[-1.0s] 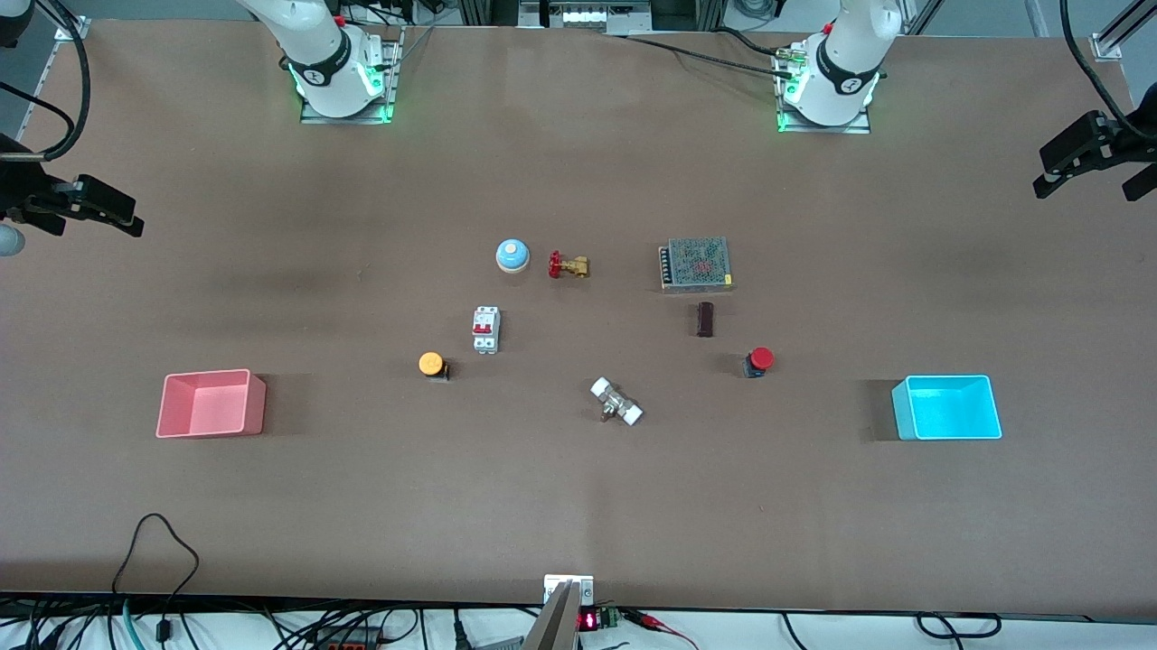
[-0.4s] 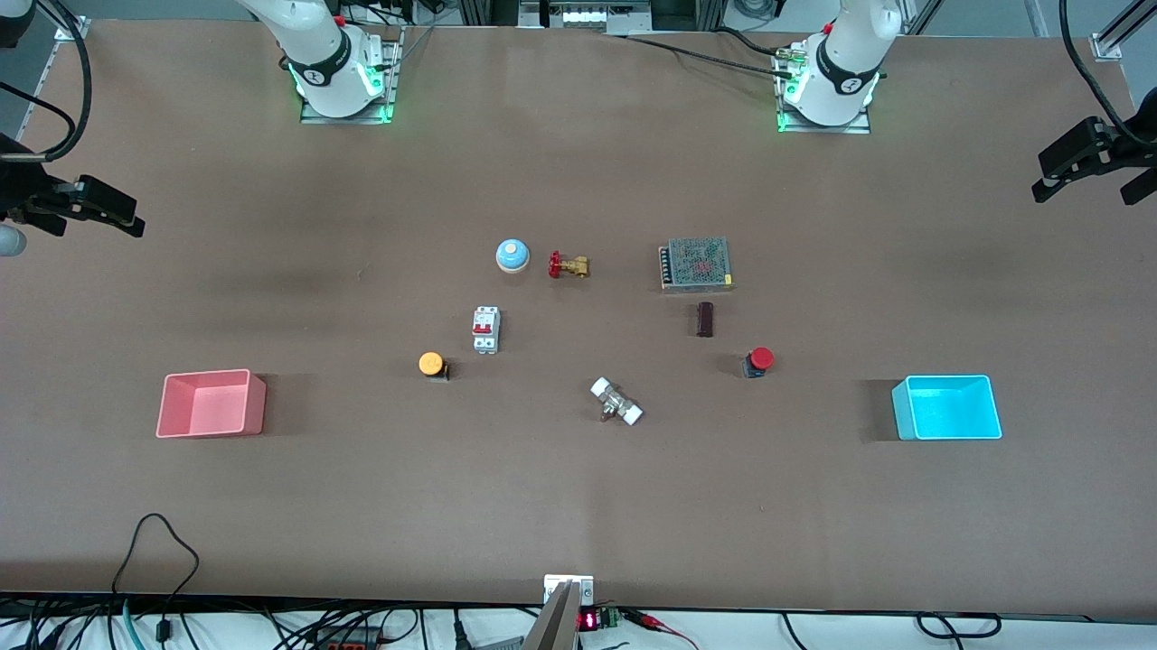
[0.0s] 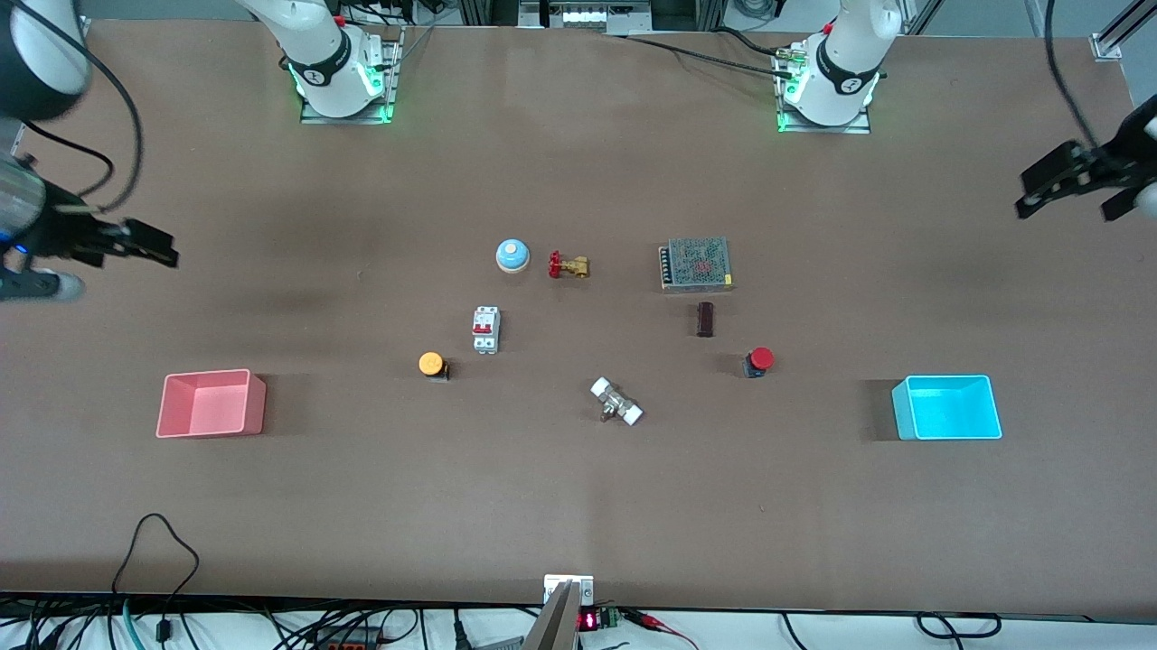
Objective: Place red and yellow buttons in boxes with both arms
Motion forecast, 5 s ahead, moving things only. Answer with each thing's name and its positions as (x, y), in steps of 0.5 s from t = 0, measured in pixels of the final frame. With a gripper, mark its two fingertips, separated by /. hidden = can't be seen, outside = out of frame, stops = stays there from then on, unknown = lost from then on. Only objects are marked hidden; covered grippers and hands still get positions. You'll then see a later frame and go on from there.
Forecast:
yellow push button: (434, 367) (434, 367) (434, 367) (434, 367) (434, 367) (434, 367) (434, 367) (417, 372) (359, 386) (236, 394) (195, 396)
red push button: (759, 361) (759, 361) (759, 361) (759, 361) (759, 361) (759, 361) (760, 363) (779, 373) (829, 386) (890, 396) (943, 399)
robot's left gripper: (1021, 212)/(1101, 214) (897, 291)/(962, 292) (797, 338)/(851, 334) (750, 344)/(798, 339) (738, 351)/(778, 346) (744, 355)/(772, 351) (747, 358)/(769, 354) (760, 372)/(781, 368) (816, 379)/(839, 375) (879, 388)/(903, 386) (942, 390)/(966, 390)
robot's right gripper: (104, 261)/(171, 261) (217, 321)/(278, 314) (321, 348)/(377, 347) (389, 366)/(441, 364) (399, 373)/(448, 372) (405, 369)/(453, 367) (409, 368)/(446, 366) (419, 368)/(439, 367) (347, 392)/(369, 393) (217, 398)/(241, 398) (186, 397)/(209, 396)

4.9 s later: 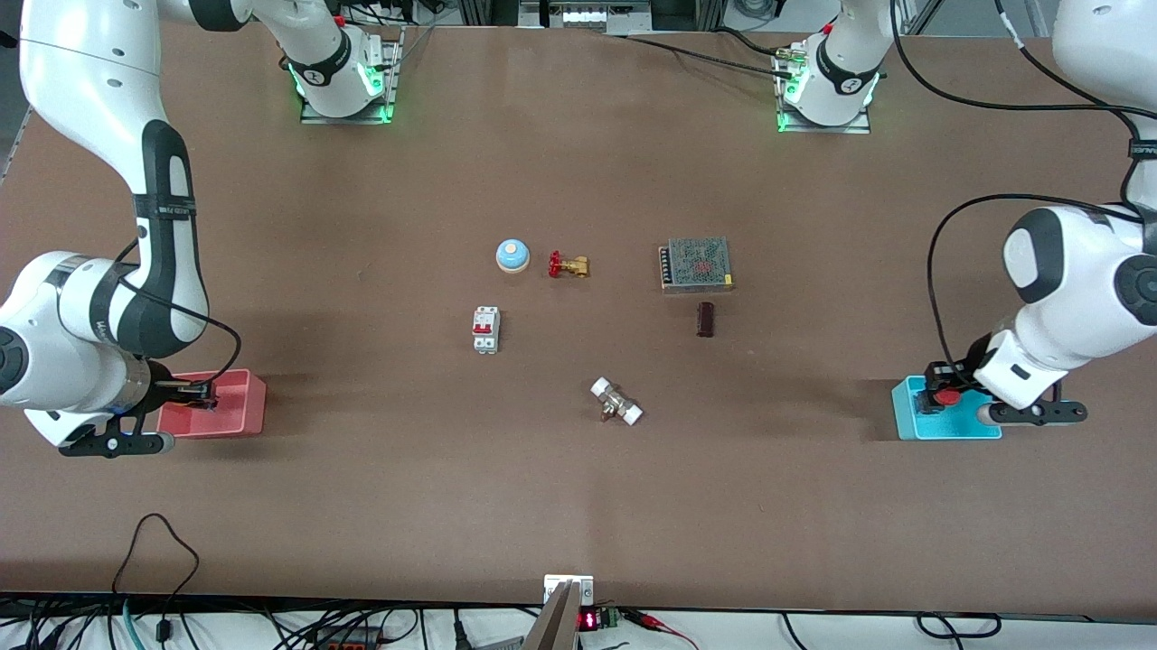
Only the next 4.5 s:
yellow push button: (193, 395) (202, 400) (210, 403) stops
robot's left gripper: (931, 390)/(954, 390) (951, 388)/(974, 388) (941, 389)/(963, 389) (948, 407)/(997, 407) (924, 393)/(980, 393) (937, 345)/(1001, 343) (959, 280)/(1033, 280) (984, 268)/(1060, 270) (997, 265)/(1074, 265) (1014, 248)/(1093, 248)
robot's right gripper: (183, 397)/(206, 396) (194, 403)/(217, 403) (200, 405)/(222, 405) (209, 404)/(230, 404) (200, 404)/(242, 405) (180, 407)/(232, 407) (128, 382)/(186, 380) (124, 335)/(185, 329) (88, 310)/(159, 306) (62, 263)/(136, 264)

